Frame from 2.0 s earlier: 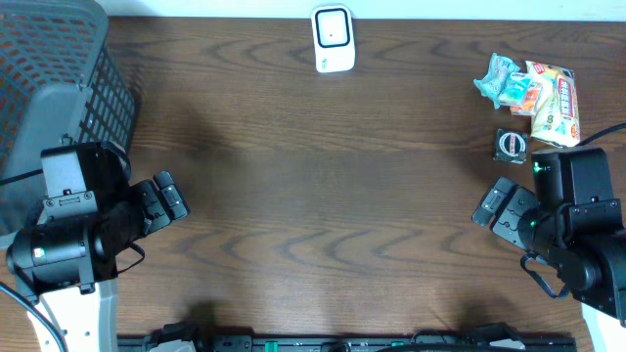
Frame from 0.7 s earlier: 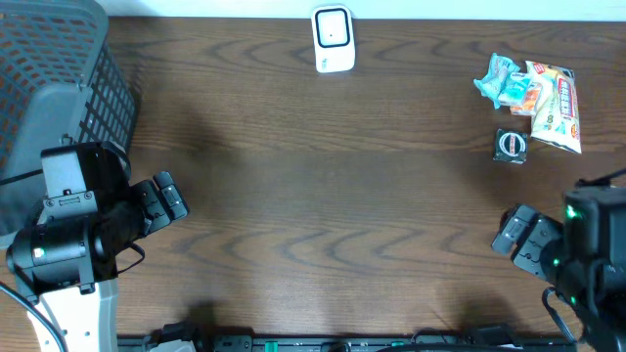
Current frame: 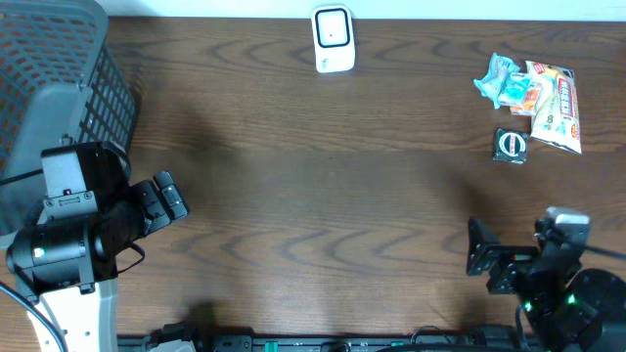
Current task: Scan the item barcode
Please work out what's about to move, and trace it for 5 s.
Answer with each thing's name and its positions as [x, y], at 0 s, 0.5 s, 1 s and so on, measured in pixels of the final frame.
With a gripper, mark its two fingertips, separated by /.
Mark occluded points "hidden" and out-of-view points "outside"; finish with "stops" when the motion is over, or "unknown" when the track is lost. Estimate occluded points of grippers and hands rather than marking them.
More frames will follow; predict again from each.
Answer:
robot's right gripper: [471, 218]/[530, 219] [450, 219]/[505, 210] [445, 217]/[501, 202] [442, 207]/[499, 191] [449, 196]/[508, 182] [449, 195]/[506, 185] [442, 203]/[495, 195] stops

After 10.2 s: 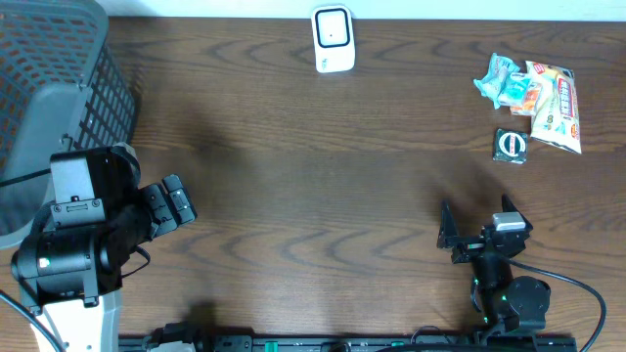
robot's left gripper: [130, 213]/[184, 193] [130, 213]/[185, 193] [130, 213]/[185, 193] [130, 213]/[184, 193] [130, 213]/[184, 193] [130, 213]/[184, 193] [128, 214]/[183, 193] [112, 216]/[169, 195] [108, 219]/[166, 198] [126, 214]/[183, 200] [156, 229]/[211, 230]

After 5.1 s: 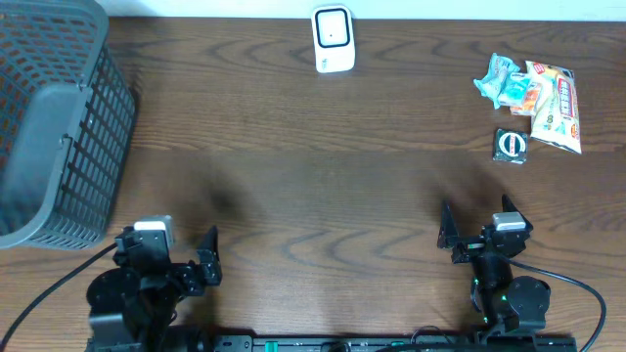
robot's left gripper: [158, 228]/[213, 229] [167, 209]/[219, 213] [168, 194]/[221, 200] [165, 198]/[214, 198] [167, 198]/[218, 201] stops

